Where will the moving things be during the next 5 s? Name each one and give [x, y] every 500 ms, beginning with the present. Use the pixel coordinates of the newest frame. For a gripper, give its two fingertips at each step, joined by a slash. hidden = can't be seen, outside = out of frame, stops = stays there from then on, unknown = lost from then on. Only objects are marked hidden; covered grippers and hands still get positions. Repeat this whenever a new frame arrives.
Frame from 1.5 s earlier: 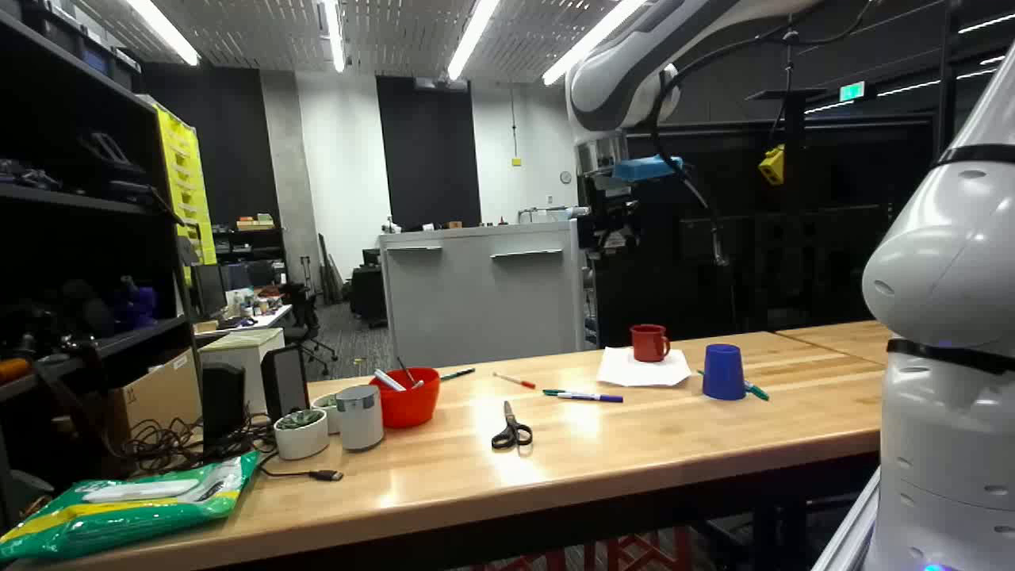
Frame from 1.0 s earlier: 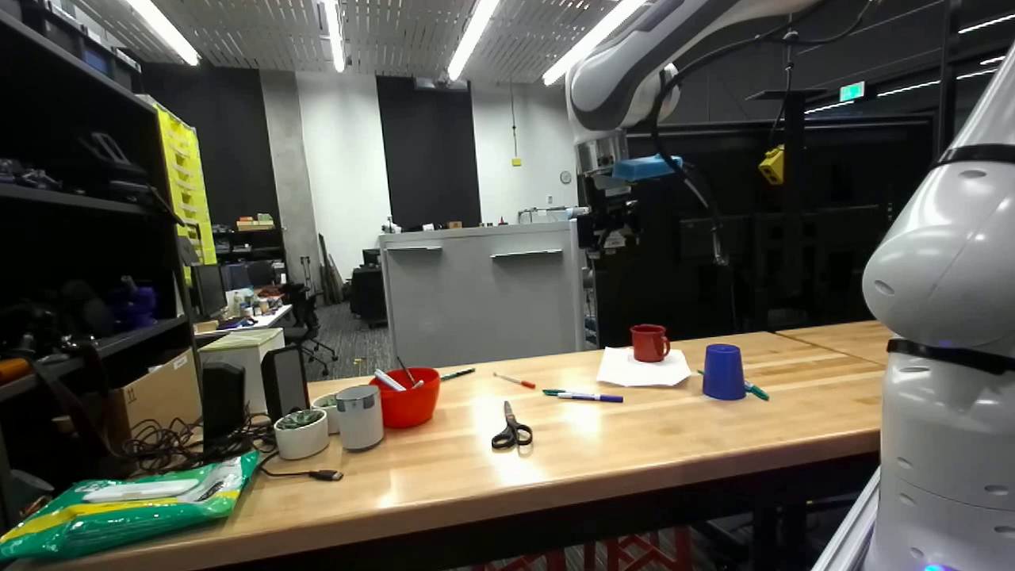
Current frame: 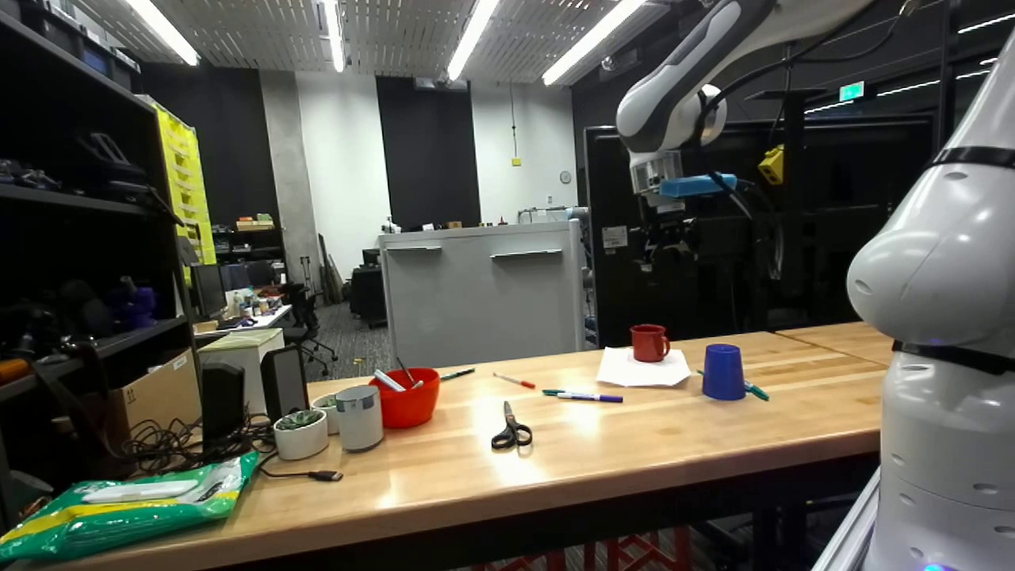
blue plastic cup: [723, 373] [723, 373] [723, 373] [723, 373] [723, 373] [723, 373] [723, 373] [722, 373] [706, 367] [672, 362] [636, 356]
gripper: [690, 276]/[655, 285] [714, 287]/[679, 297] [730, 310]/[694, 319] [732, 314]/[695, 323] [741, 333]/[704, 343] [743, 342]/[707, 353] [741, 352]/[706, 363] [738, 359]/[710, 368] [726, 354]/[700, 364] [681, 318]/[659, 328] [634, 309]/[615, 319]

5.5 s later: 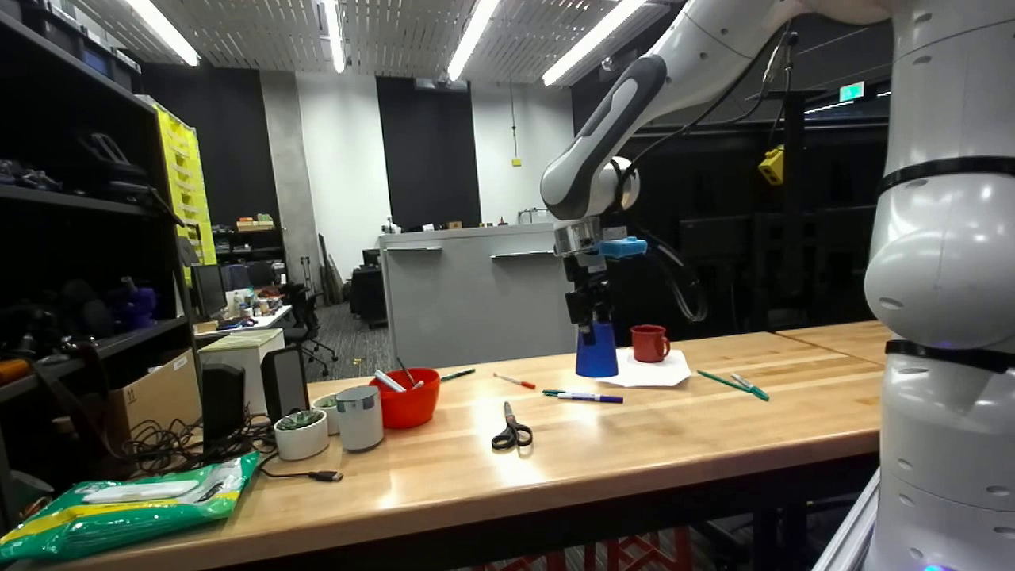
blue plastic cup: [596, 351] [593, 372] [589, 394] stops
gripper: [607, 336]/[592, 345] [597, 354]/[584, 364] [595, 374]/[584, 387] [598, 371]/[585, 389] [596, 358]/[587, 377] [602, 348]/[608, 362] [605, 347]/[616, 359] [609, 340]/[601, 357] [620, 342]/[598, 360] [618, 343]/[596, 361] [607, 355]/[582, 371]

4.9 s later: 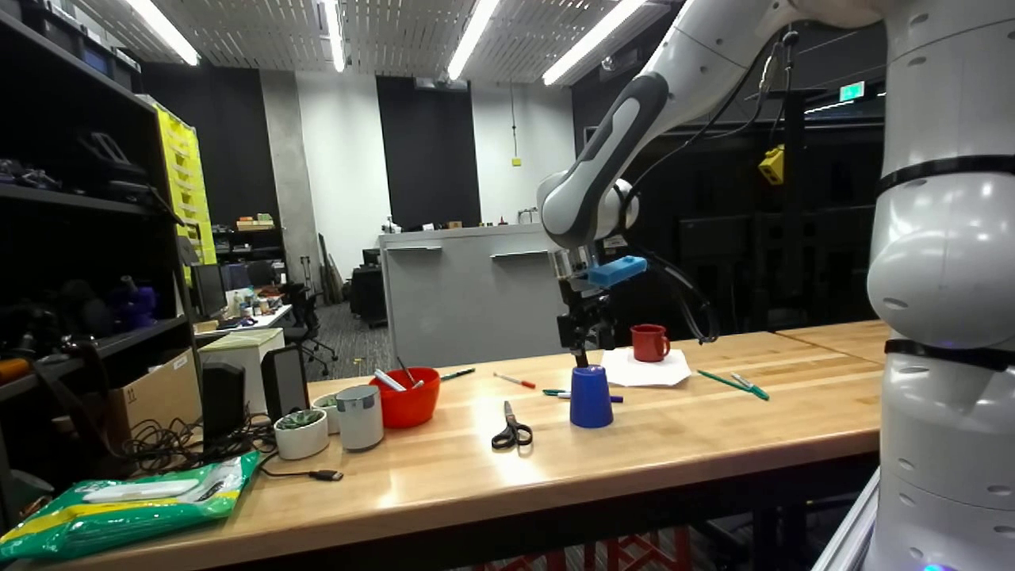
blue plastic cup: [590, 397] [590, 397] [588, 398] [573, 393] [558, 389] [548, 386] [542, 386] [542, 389] [554, 397] stops
gripper: [610, 351]/[585, 368] [604, 367]/[578, 383] [604, 380]/[580, 395] [598, 382]/[578, 396] [575, 375]/[556, 392] [559, 361]/[542, 383] [557, 368]/[539, 392] [565, 386]/[546, 409] [580, 399]/[558, 423] stops

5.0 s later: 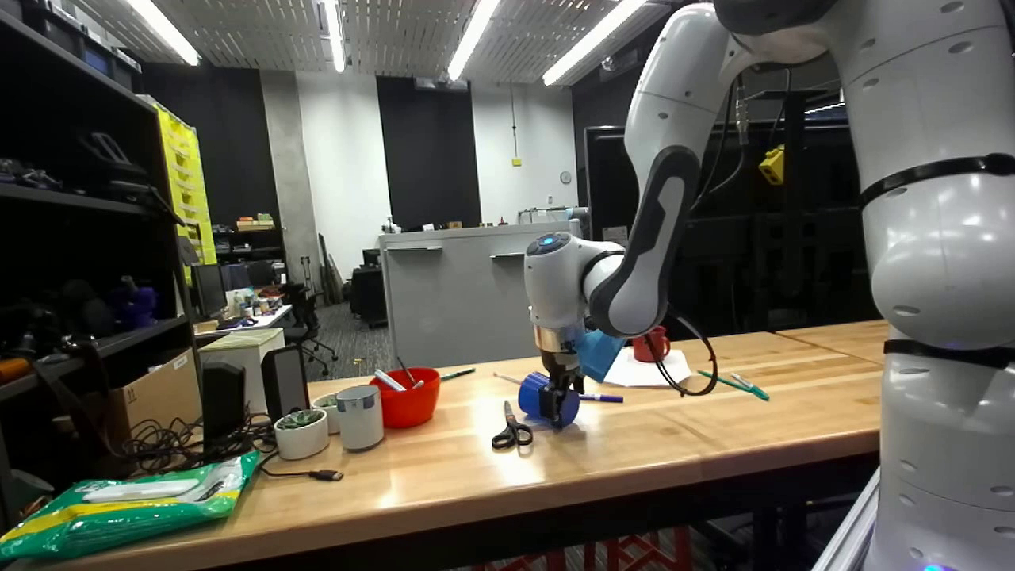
gripper: [578, 394]/[558, 425] [564, 373]/[550, 401] [555, 347]/[541, 370] [550, 342]/[525, 365] [559, 353]/[528, 379] [550, 355]/[518, 381] [549, 353]/[516, 378] [554, 361]/[523, 382] [571, 365]/[540, 381] [573, 371]/[540, 377] [578, 380]/[544, 378]

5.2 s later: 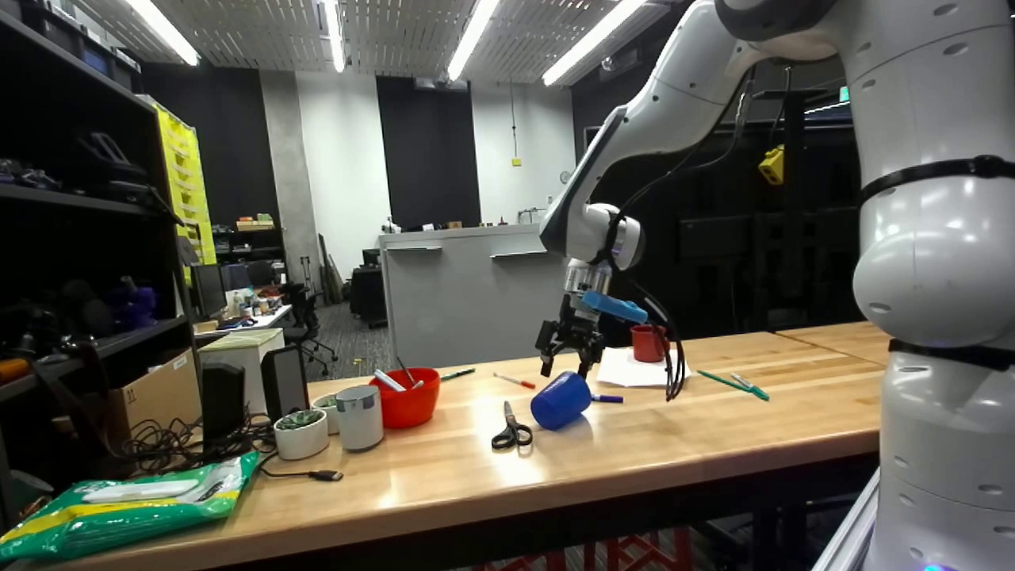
blue plastic cup: [560, 401] [555, 400] [560, 395] [570, 384] [596, 371] [602, 369] [596, 379] [589, 389] [584, 398] stops
gripper: [579, 383]/[546, 378] [570, 388]/[546, 378] [564, 399]/[556, 394] [575, 383]/[573, 383] [596, 363]/[594, 364] [601, 362]/[600, 363] [592, 381]/[591, 383] [586, 387]/[584, 391] [584, 380]/[577, 392] [573, 368]/[564, 384] [557, 355]/[549, 373]

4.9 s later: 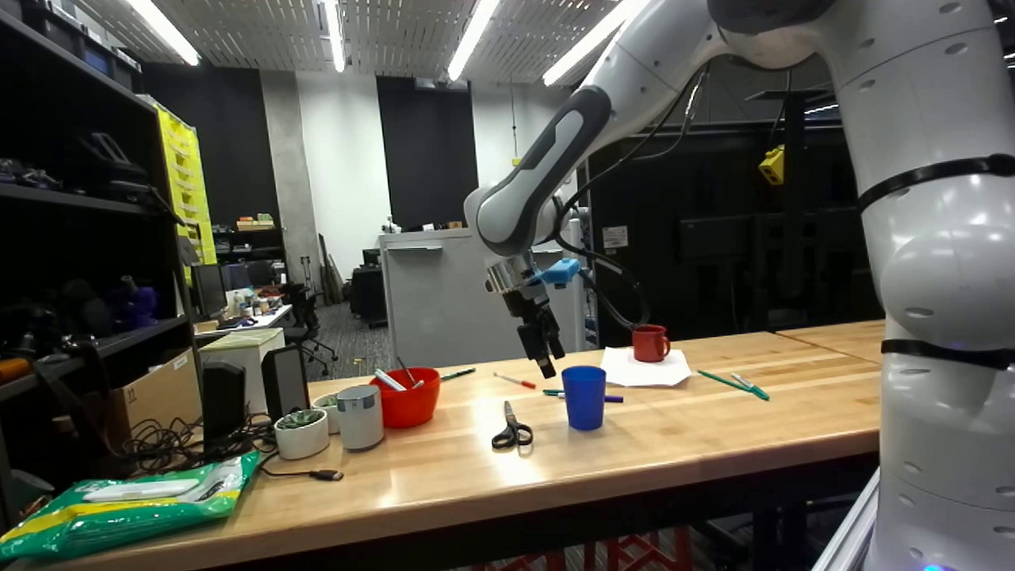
gripper: [560, 359]/[552, 377] [542, 349]/[537, 371] [529, 355]/[526, 380] [529, 355]/[525, 380] [526, 354]/[522, 378] [491, 342]/[485, 363] [457, 342]/[447, 362] [437, 354]/[427, 373] [435, 369]/[425, 387] [432, 378]/[427, 385] [430, 369]/[429, 371]

